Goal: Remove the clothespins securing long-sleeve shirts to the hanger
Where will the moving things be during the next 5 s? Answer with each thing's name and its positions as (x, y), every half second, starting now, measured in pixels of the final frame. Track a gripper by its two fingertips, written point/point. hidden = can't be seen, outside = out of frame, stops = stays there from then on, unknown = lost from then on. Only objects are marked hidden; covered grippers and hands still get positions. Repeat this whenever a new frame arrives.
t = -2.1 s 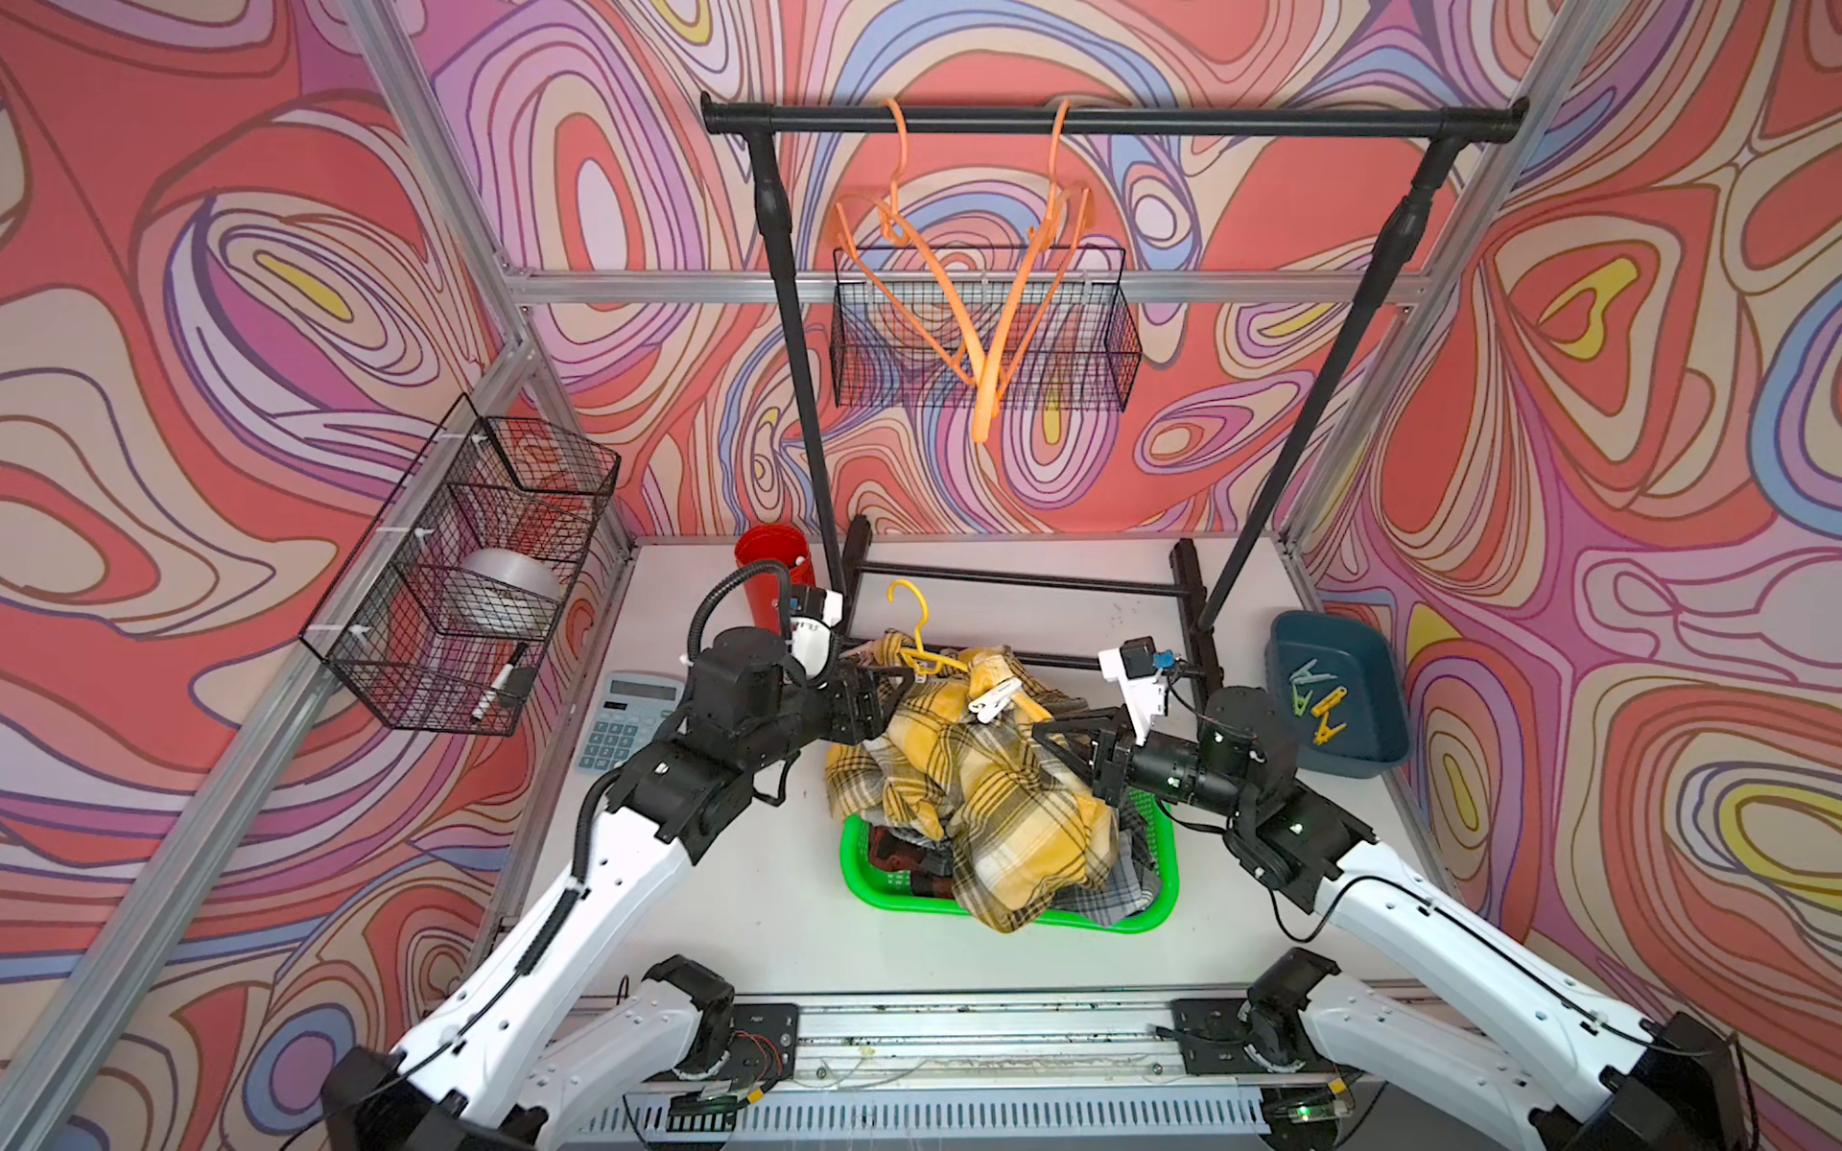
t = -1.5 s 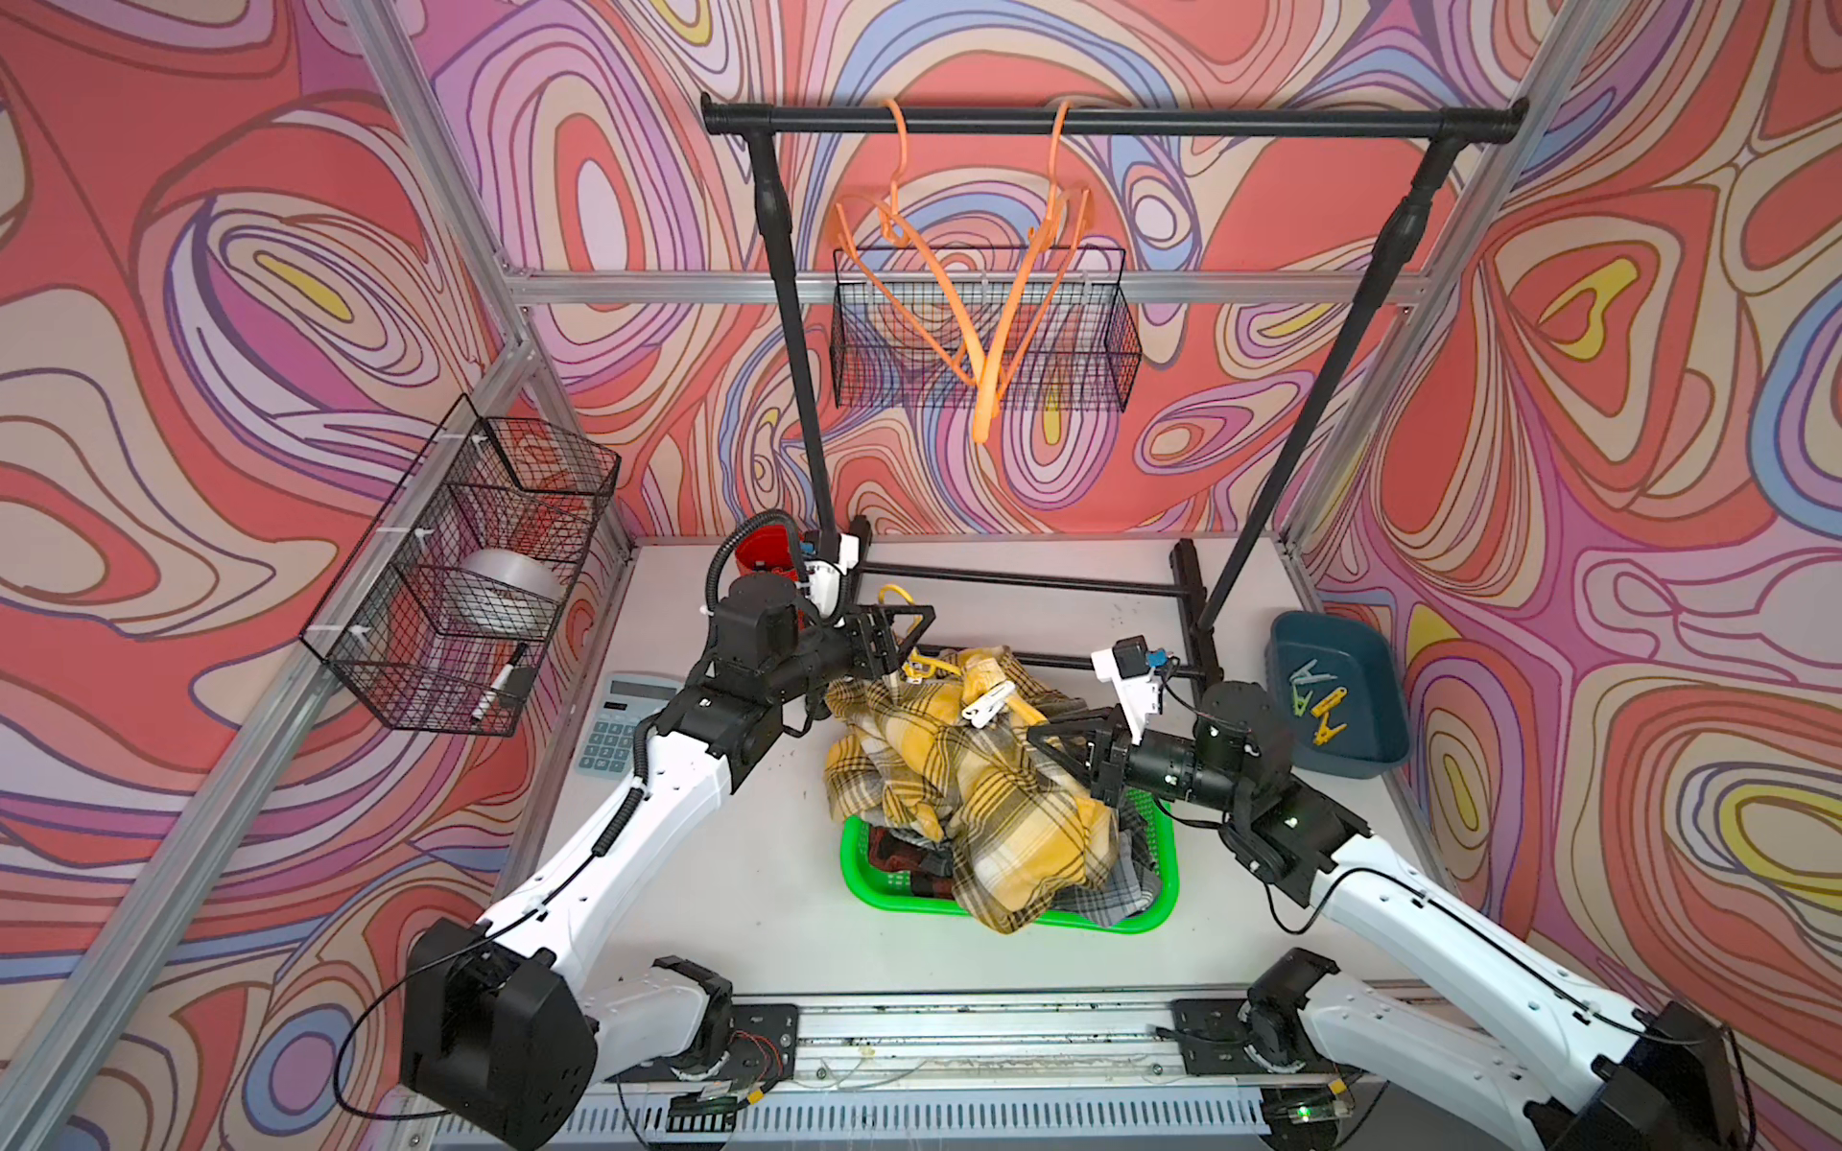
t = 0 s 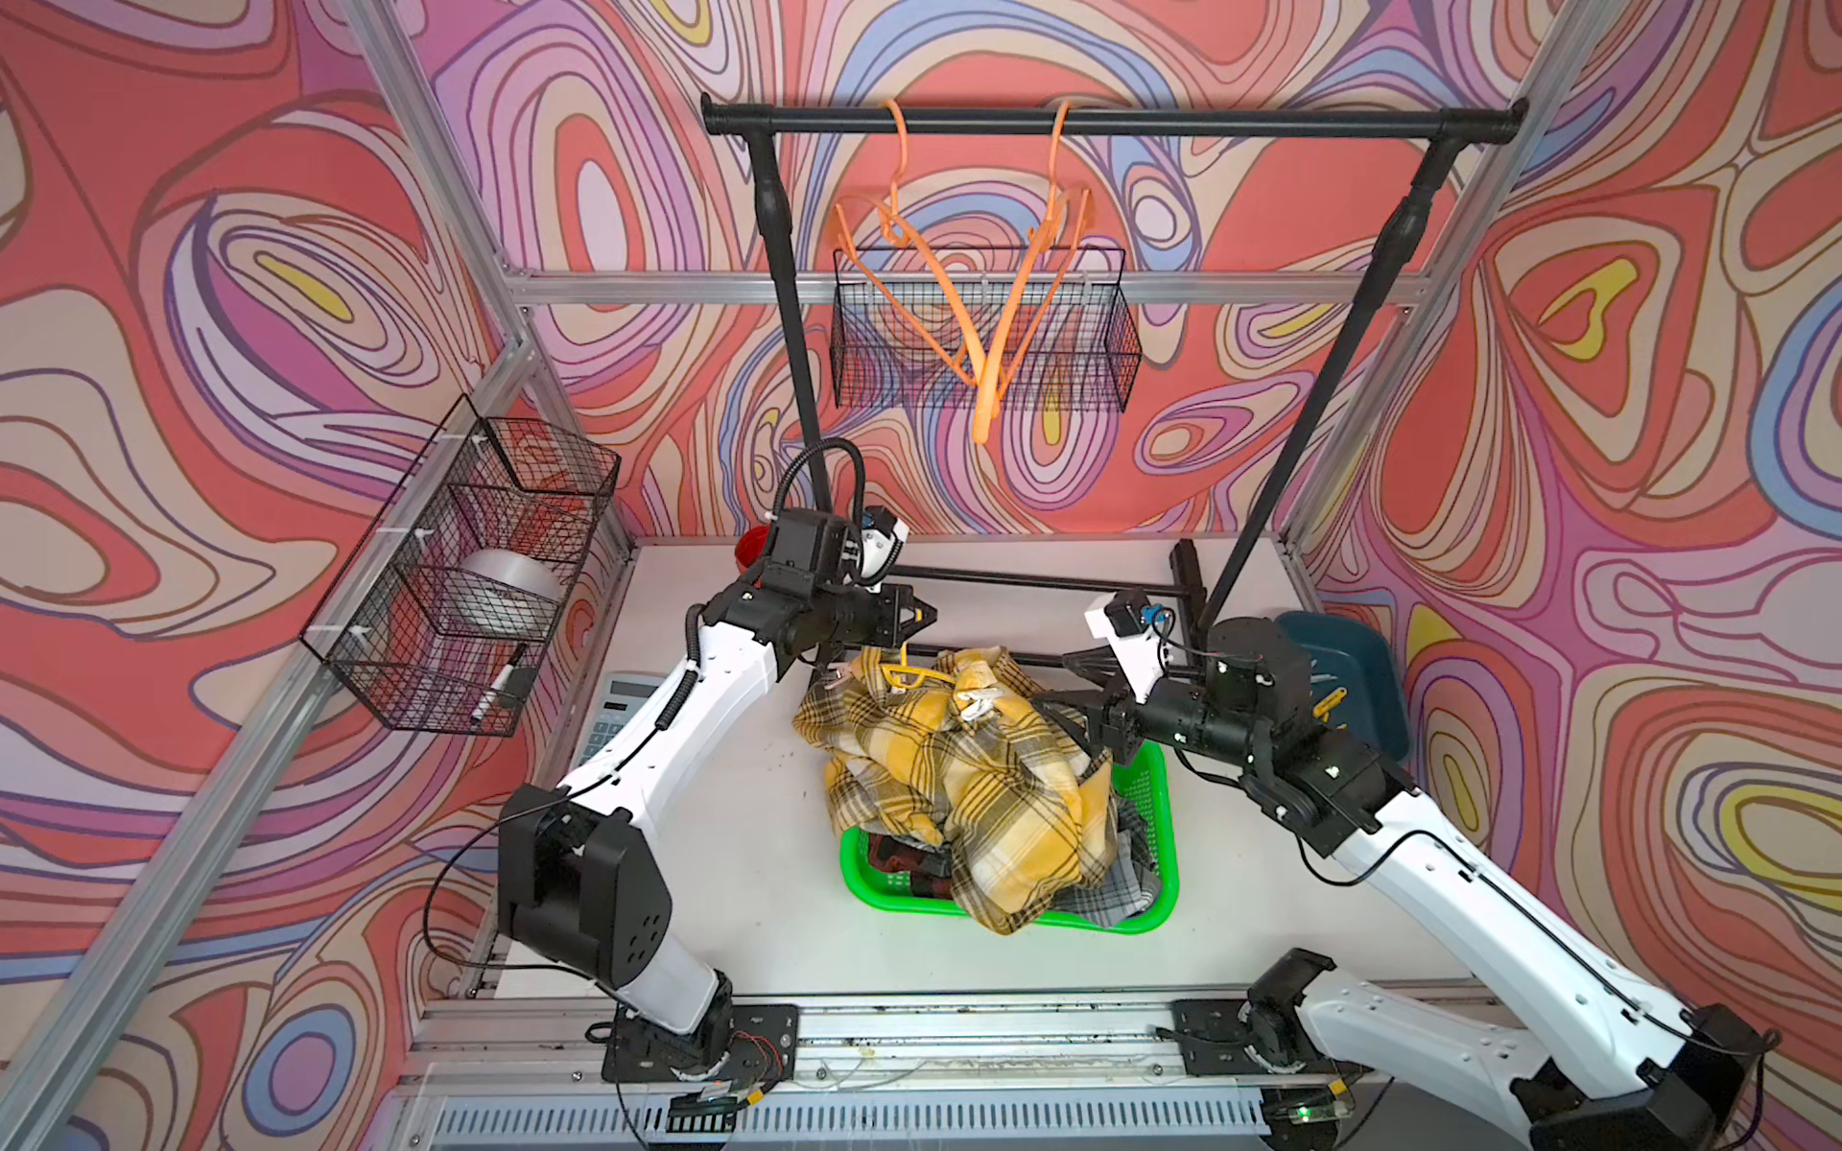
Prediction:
white clothespin: (976, 702) (974, 705) (972, 708) (970, 711) (971, 712) (989, 687) (1022, 645) hidden hidden (1309, 676) (1309, 676)
robot's right gripper: (1032, 698)/(1061, 662) (982, 742)/(1009, 693) (967, 742)/(994, 693) (957, 730)/(976, 694) (961, 708)/(969, 694) (966, 682)/(974, 670) (1137, 602)/(1150, 599) (1296, 642)/(1308, 648) (1318, 654)/(1342, 670) (1280, 560)/(1325, 580) (1008, 647)/(1036, 625)

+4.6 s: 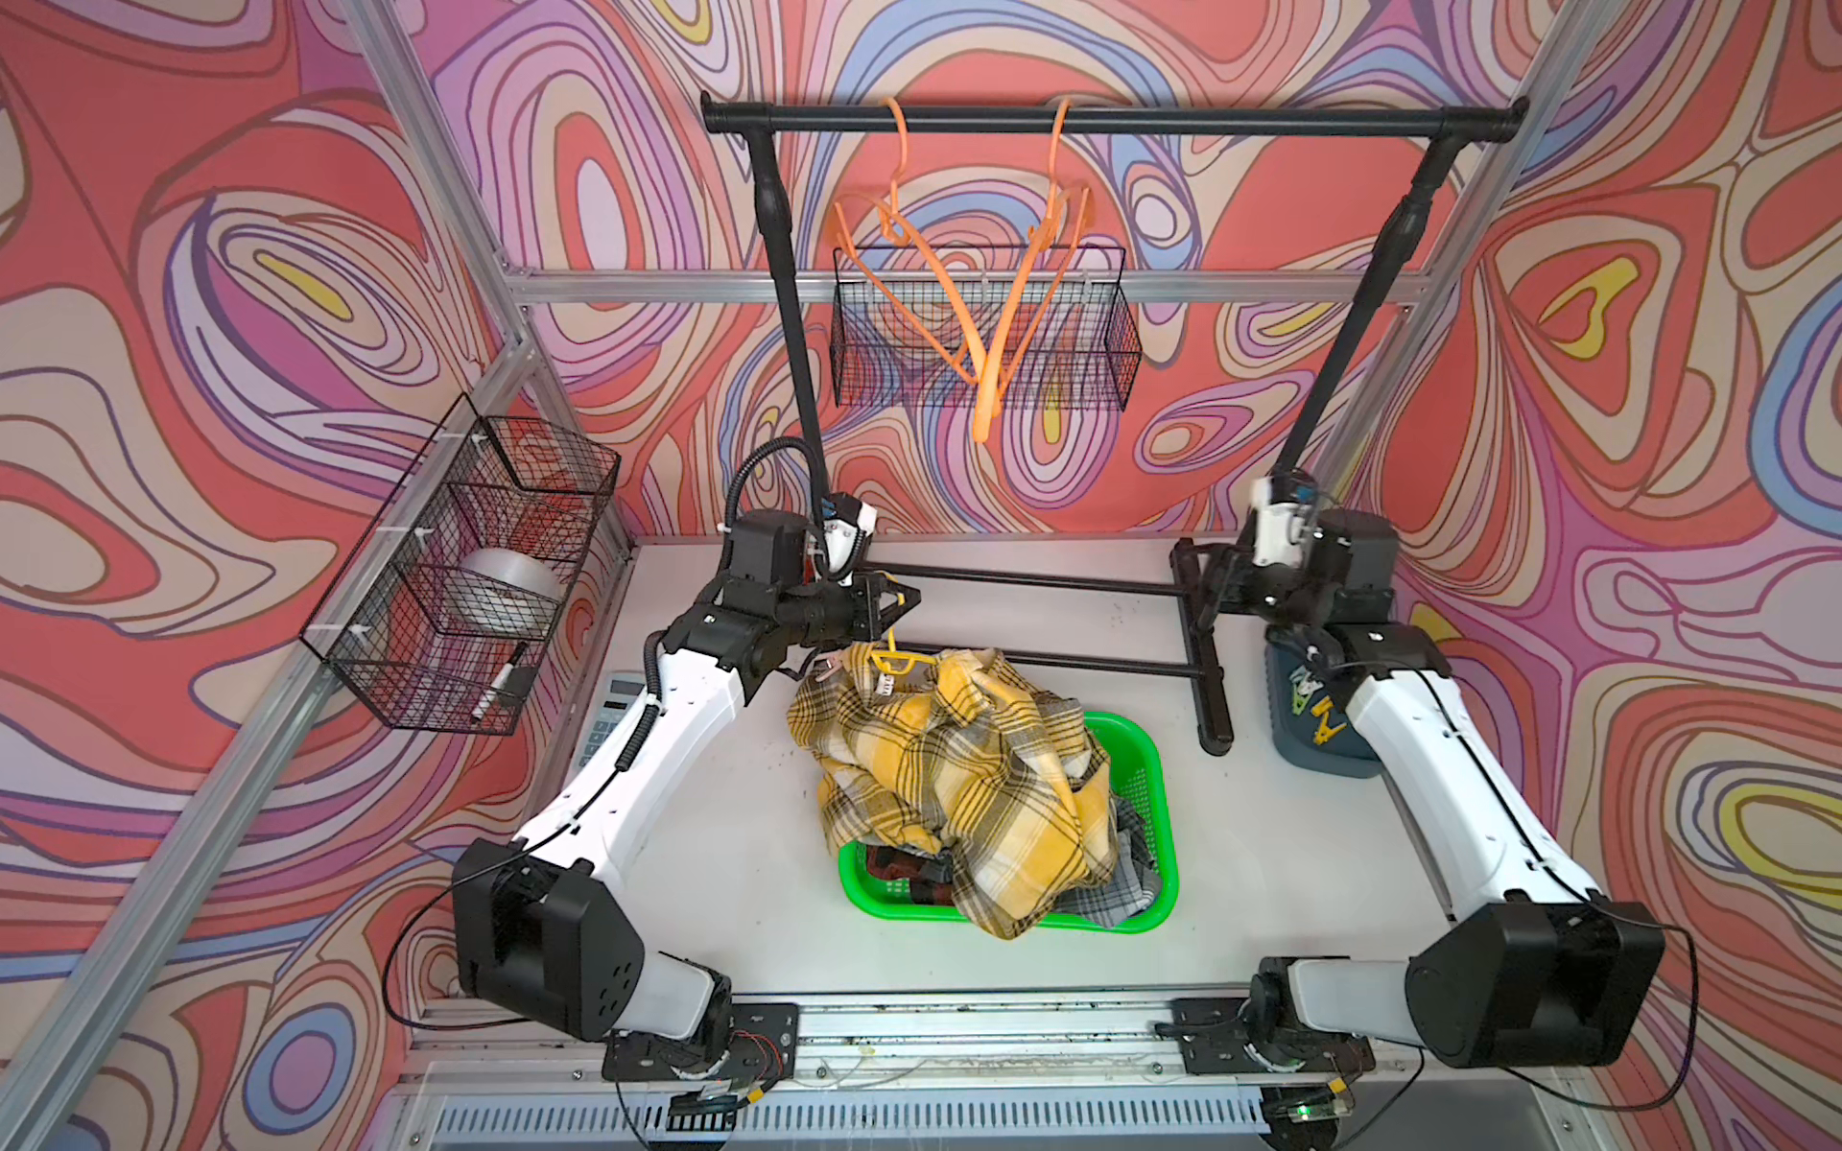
yellow plastic hanger: (901, 670) (896, 672) (891, 673) (907, 666) (935, 653) (937, 652) (931, 654) (928, 657) (932, 662) (936, 667) (944, 683)
robot's left gripper: (910, 598)/(912, 598) (905, 609)/(907, 609) (909, 610)/(911, 610) (892, 603)/(921, 611) (804, 575)/(855, 608) (822, 595)/(854, 661) (836, 621)/(851, 680) (839, 622)/(851, 672) (849, 629)/(857, 662) (851, 630)/(852, 633) (864, 587)/(865, 589)
robot's right gripper: (1177, 555)/(1217, 558) (984, 677)/(1009, 650) (952, 713)/(975, 687) (963, 702)/(968, 697) (1015, 677)/(1020, 674) (1010, 684)/(1013, 681) (1008, 684)/(1011, 681) (1006, 685)/(1008, 682) (1006, 686)/(1008, 682) (1007, 687)/(1010, 684) (1025, 740)/(1029, 737)

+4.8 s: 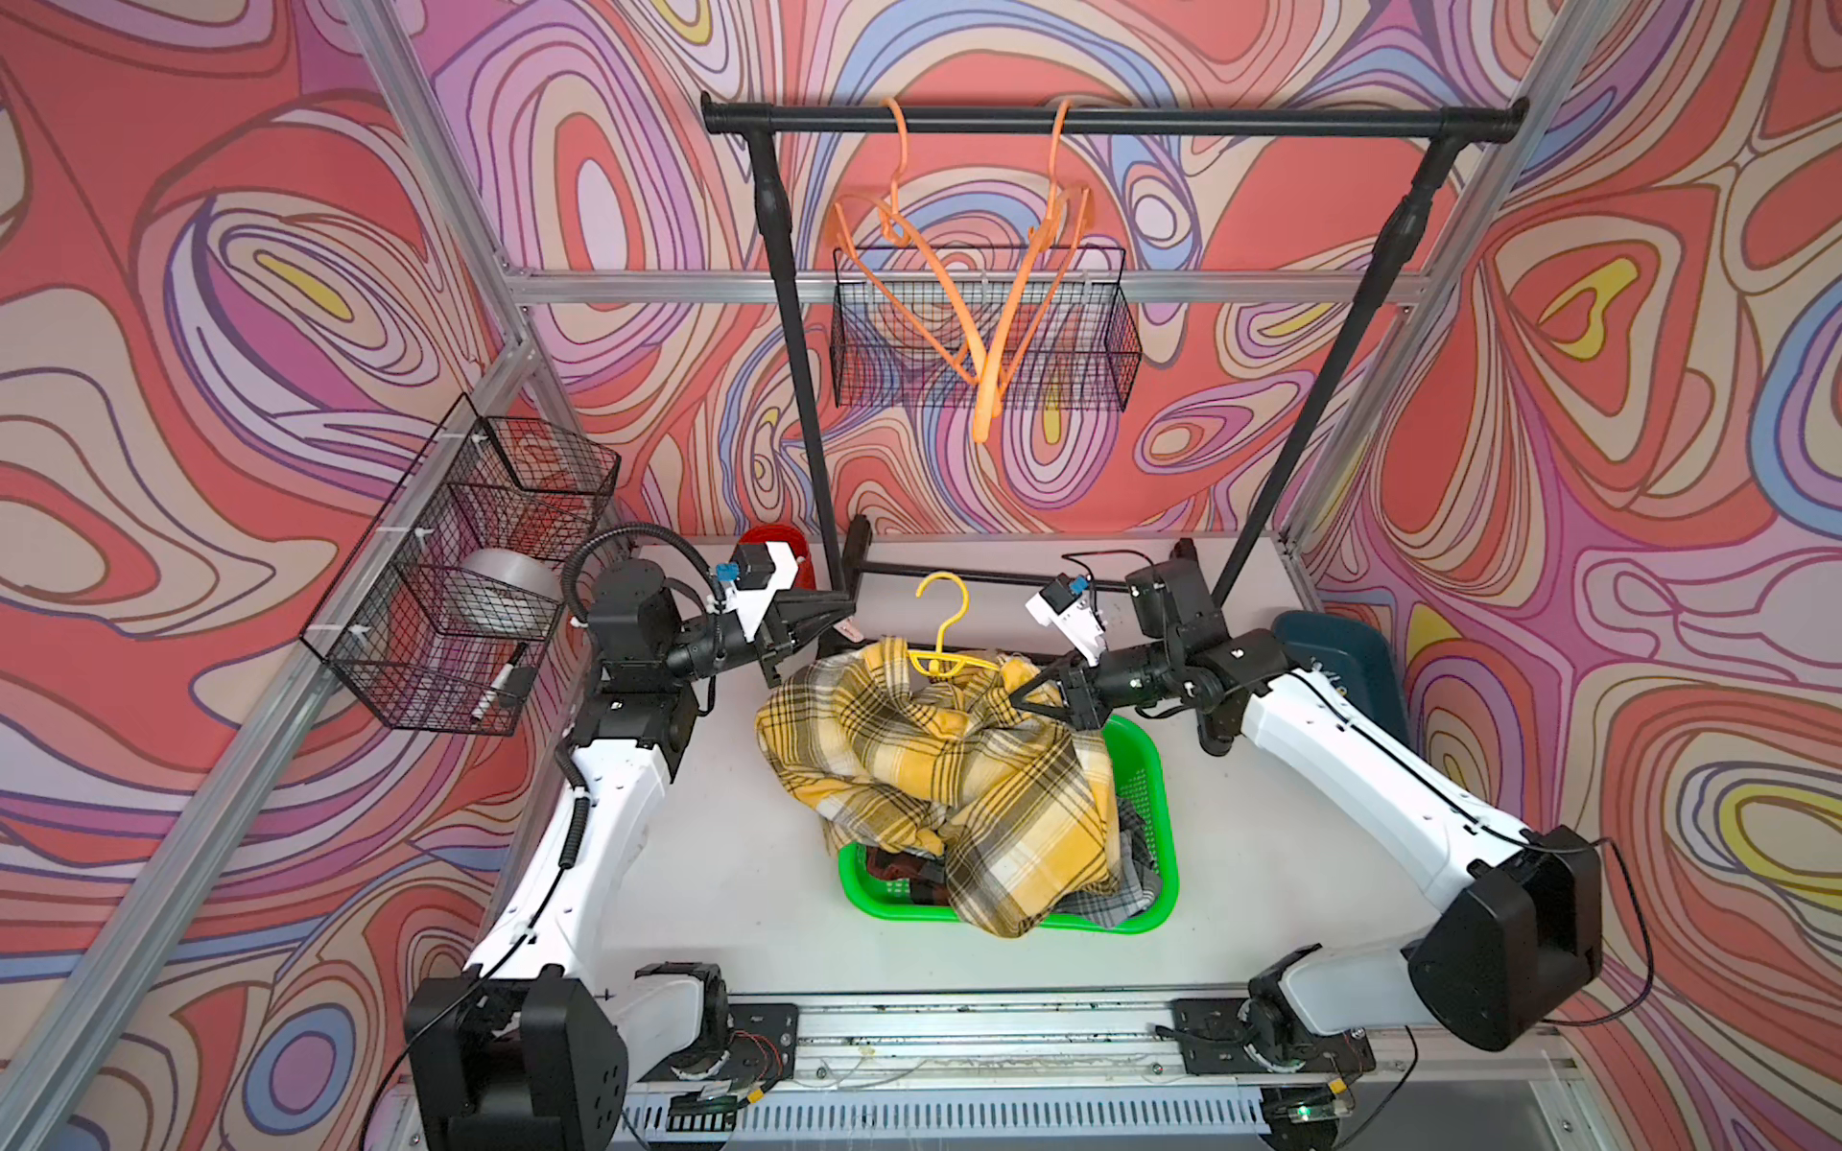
pink clothespin: (846, 630) (907, 619) (894, 619) (891, 630) (887, 627) hidden hidden hidden (1321, 679) hidden hidden
robot's left gripper: (848, 599)/(849, 601) (904, 586)/(906, 588) (886, 579)/(888, 579) (882, 597)/(884, 597) (886, 600)/(887, 601) (862, 598)/(907, 600) (790, 581)/(851, 585) (789, 592)/(850, 594) stops
robot's right gripper: (1013, 701)/(1016, 698) (1039, 725)/(1071, 707) (961, 684)/(995, 651) (880, 656)/(912, 623) (872, 633)/(889, 617) (885, 632)/(893, 625) (1178, 593)/(1189, 594) (1300, 649)/(1310, 654) (1315, 647)/(1348, 671) (1113, 598)/(1146, 603) (973, 641)/(998, 642)

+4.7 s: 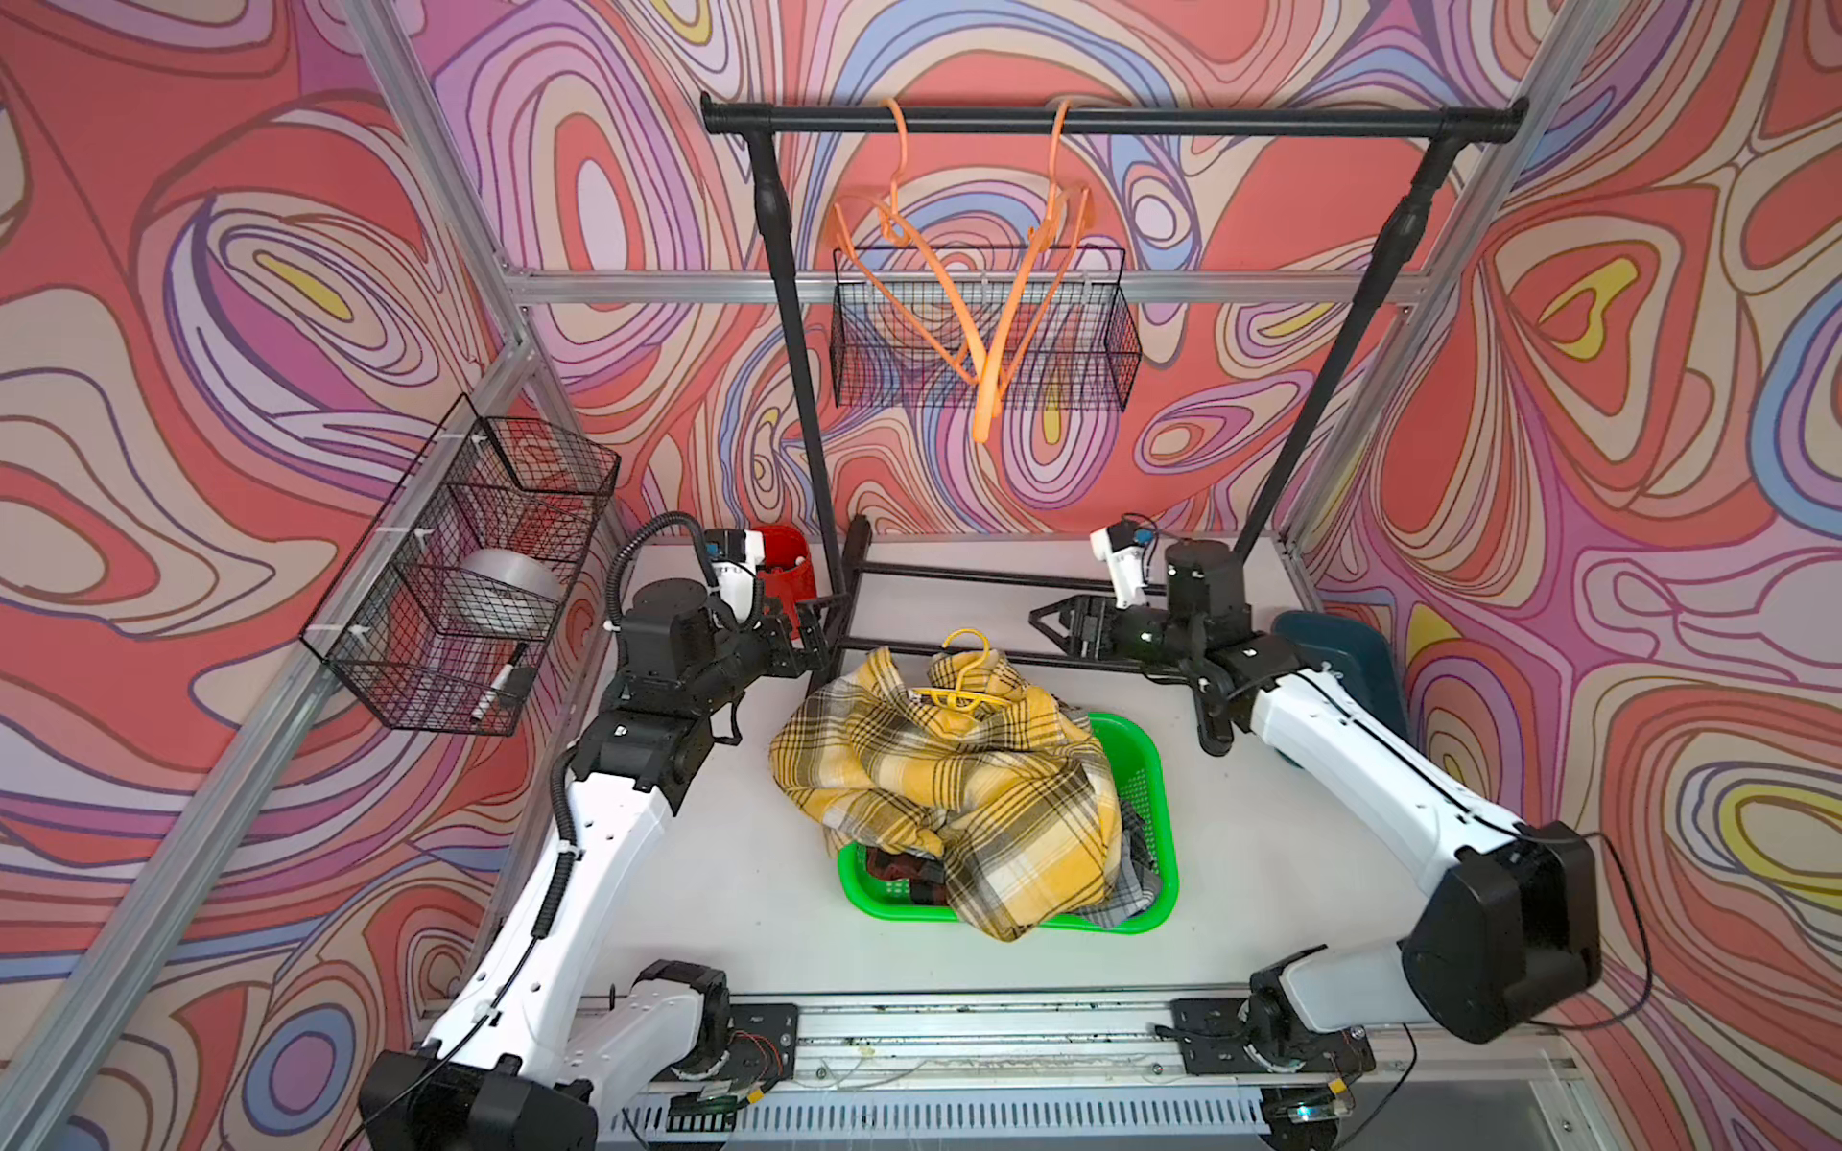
yellow plaid shirt: (958, 783) (958, 783) (958, 783) (958, 780) (969, 761) (986, 740) (991, 738) (993, 738) (1002, 734) (1014, 733) (1011, 748)
yellow plastic hanger: (953, 702) (949, 699) (944, 696) (942, 685) (958, 642) (983, 606) (993, 599) (1004, 592) (1030, 581) (1050, 584) (1029, 608)
robot's left gripper: (783, 600)/(843, 601) (782, 600)/(842, 602) (782, 601)/(842, 601) (767, 640)/(818, 626) (771, 670)/(815, 652) (773, 676)/(813, 665) (817, 661)/(827, 658) (780, 657)/(781, 657) (752, 726)/(753, 726) (763, 699)/(793, 684) (841, 614)/(872, 623)
robot's right gripper: (1030, 617)/(1058, 618) (962, 650)/(985, 652) (950, 642)/(958, 643) (946, 621)/(947, 620) (964, 568)/(966, 566) (995, 537)/(997, 536) (1009, 532)/(1011, 530) (1028, 524)/(1030, 523) (1071, 516)/(1073, 515) (1084, 526)/(1087, 524) (1061, 543)/(1062, 541)

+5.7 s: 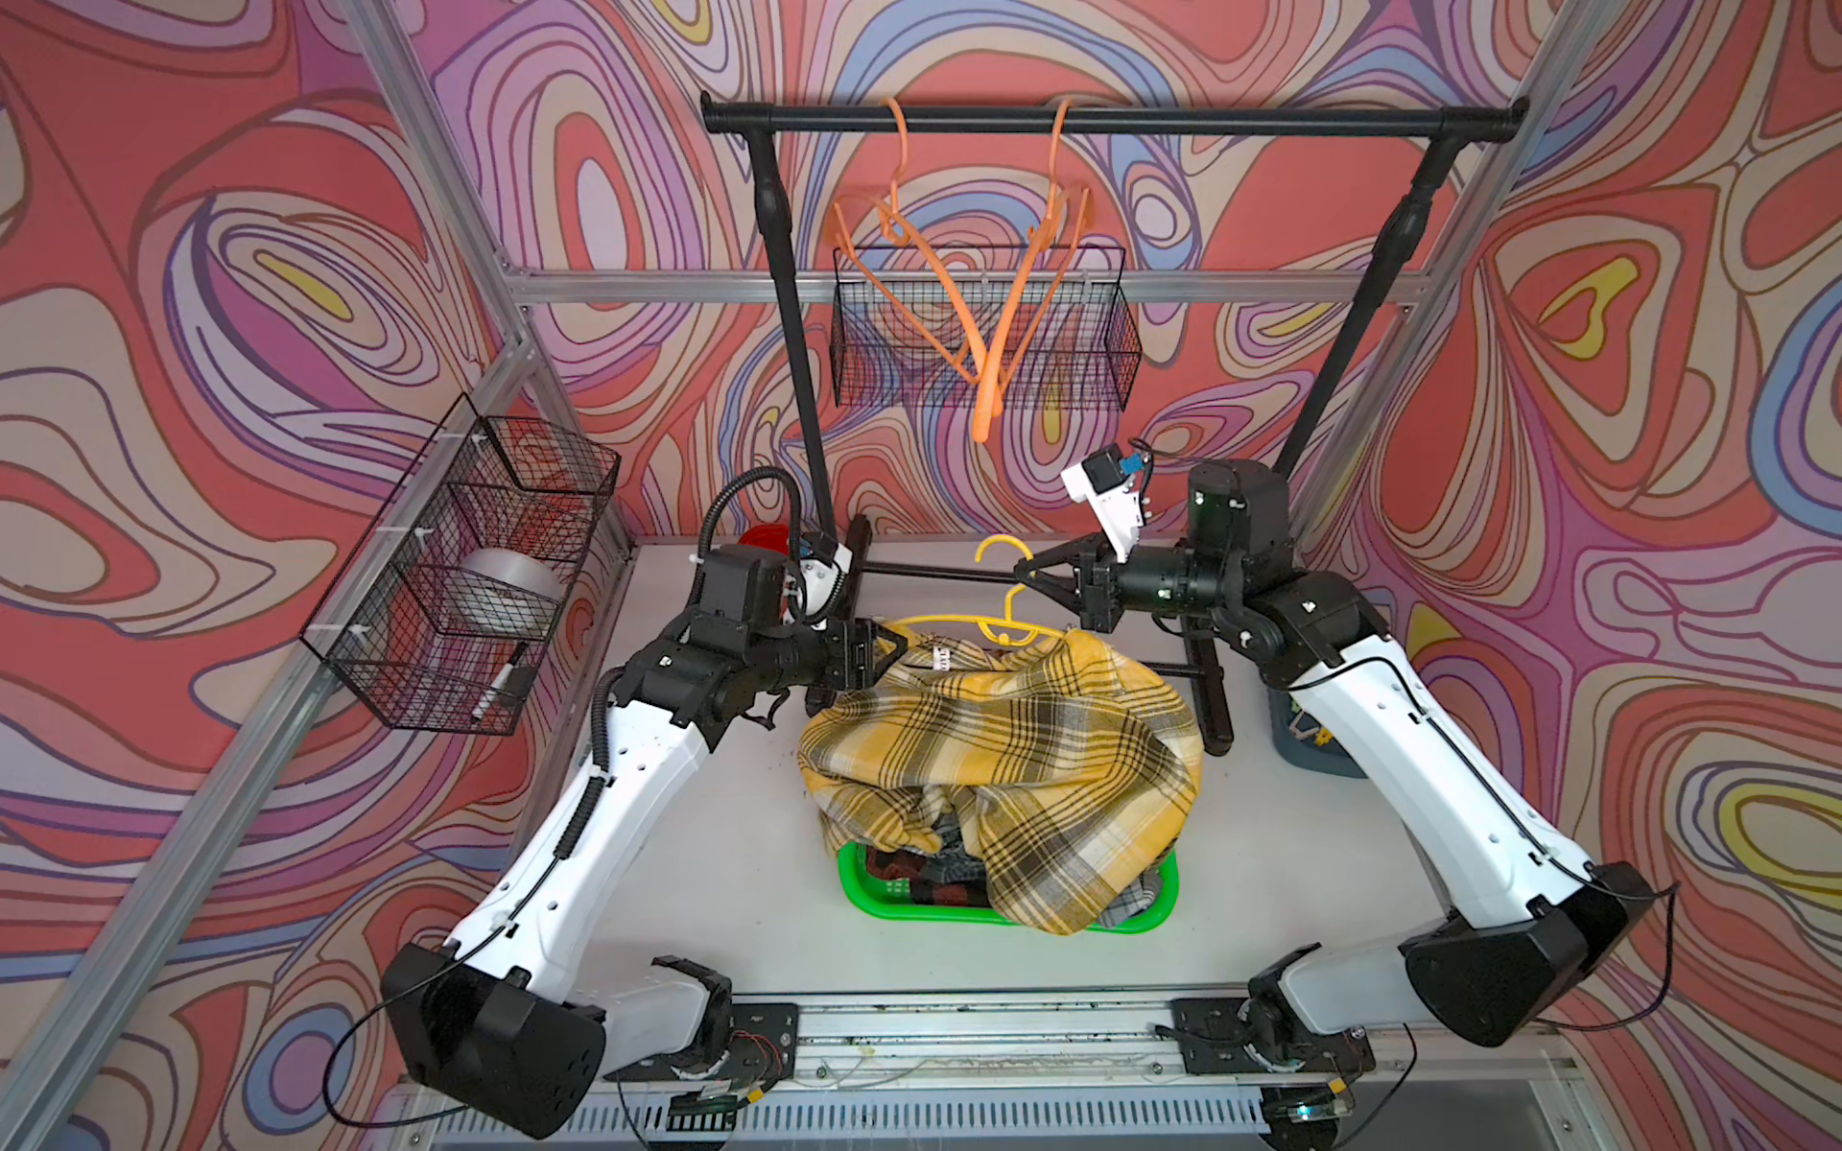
yellow plaid shirt: (1007, 763) (1004, 763) (1001, 763) (999, 765) (1001, 777) (1001, 798) (994, 798) (984, 793) stops
yellow plastic hanger: (1001, 633) (996, 636) (990, 639) (976, 627) (968, 643) (944, 666) (898, 648) (847, 621) (804, 598) (797, 593) (825, 589)
robot's left gripper: (855, 642)/(899, 645) (845, 649)/(874, 651) (842, 650)/(843, 650) (821, 699)/(822, 699) (873, 721)/(912, 722) (891, 652)/(919, 629) (881, 635)/(897, 617) (854, 580)/(854, 579) (732, 533)/(731, 531) (730, 531)/(729, 530) (743, 545)/(728, 524)
robot's right gripper: (1017, 571)/(1019, 568) (1012, 574)/(1014, 571) (1010, 581)/(1012, 578) (1023, 577)/(1025, 573) (1007, 589)/(1010, 587) (952, 622)/(955, 618) (948, 629)/(950, 625) (934, 664)/(957, 622) (928, 672)/(953, 630) (910, 675)/(931, 637) (900, 647)/(904, 640)

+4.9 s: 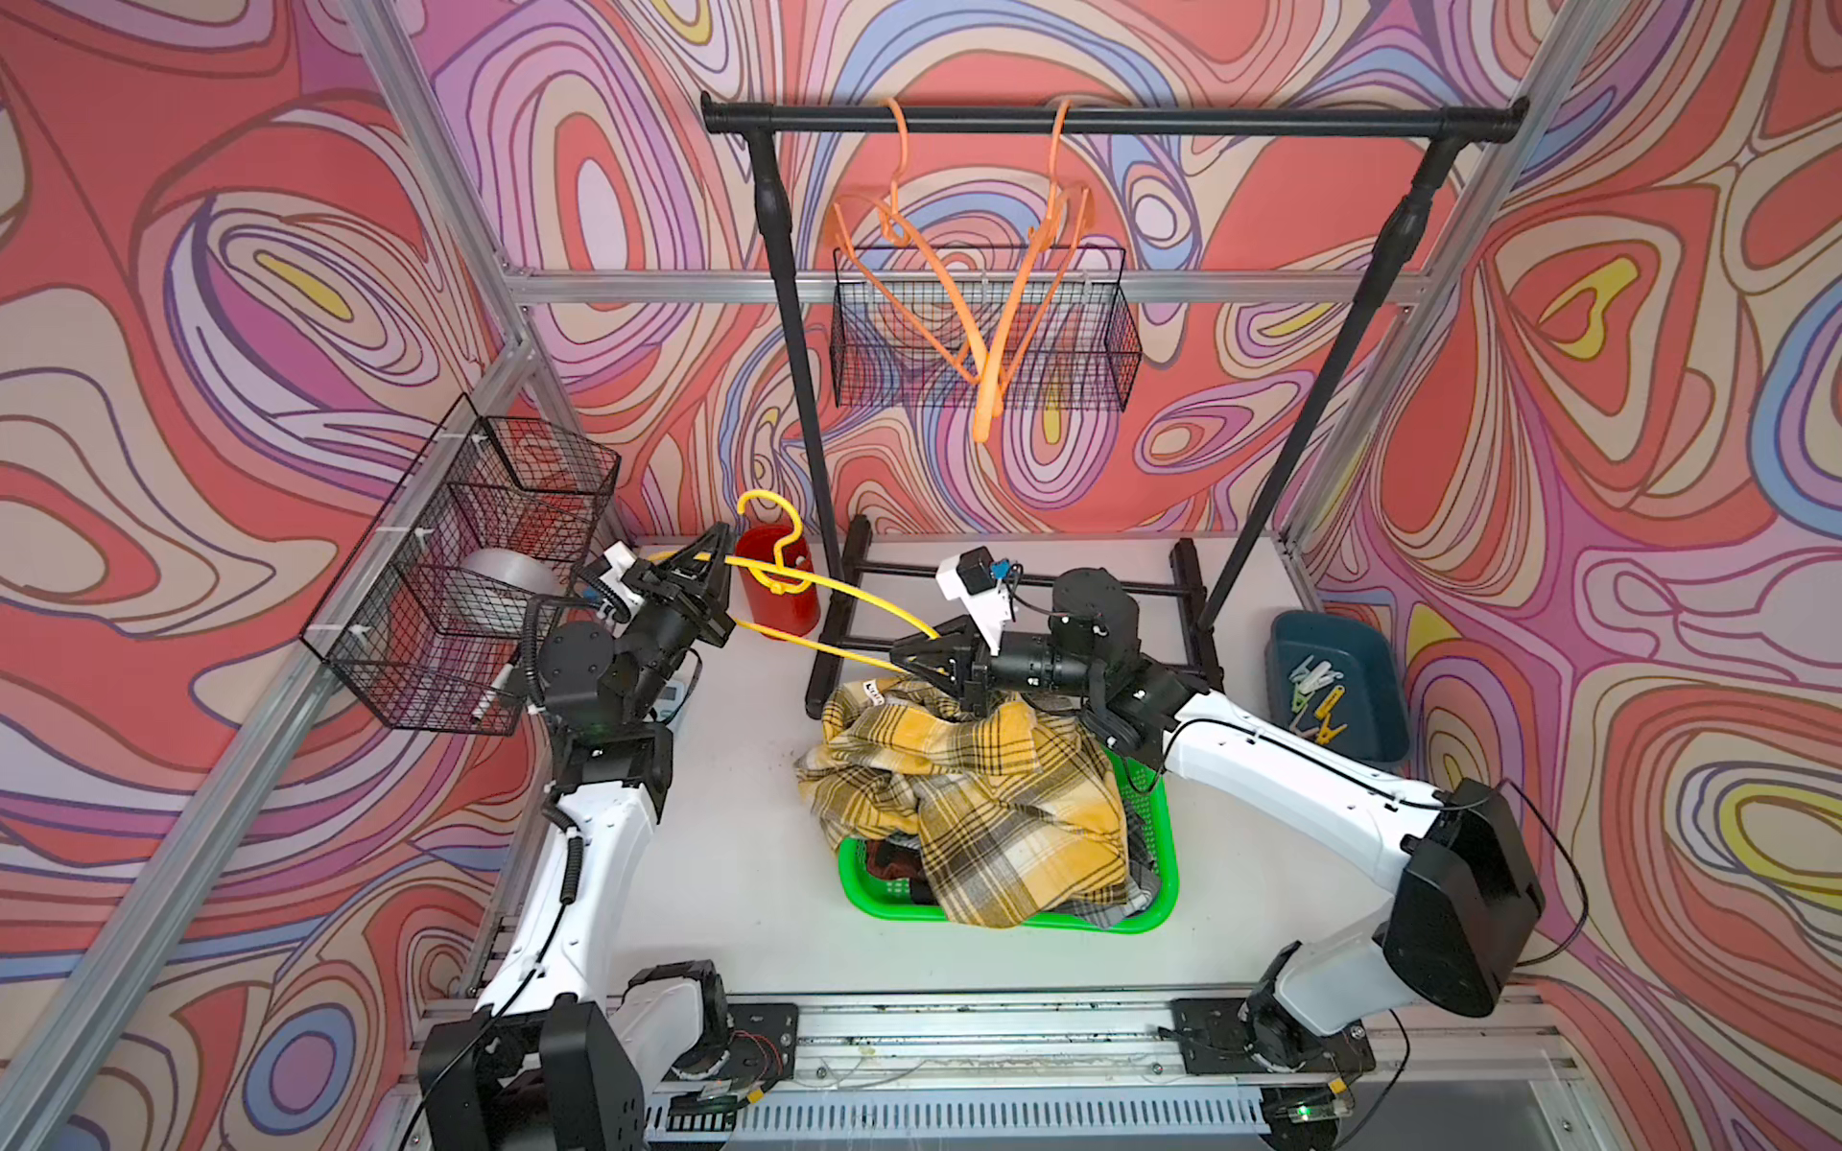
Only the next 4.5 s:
yellow plastic hanger: (792, 590) (959, 584) (1134, 521) (1235, 363) (1257, 256) (1253, 236) (1224, 262) (1219, 275) (1213, 275) (1202, 269)
robot's left gripper: (734, 535)/(732, 532) (723, 547)/(726, 503) (674, 637)/(717, 599) (722, 703)/(756, 663) (748, 735)/(775, 693) (758, 749)/(784, 706) (786, 785)/(807, 739) (826, 773)/(838, 751) (939, 696)/(939, 696) (979, 845)/(980, 845)
robot's right gripper: (893, 653)/(897, 646) (1008, 658)/(1016, 653) (1210, 615)/(1223, 615) (1254, 473)/(1270, 471) (1273, 349)/(1290, 348) (1266, 349)/(1281, 348) (1201, 414)/(1247, 411) (1158, 491)/(1239, 490) (1106, 568)/(1169, 567) (1002, 714)/(1054, 701)

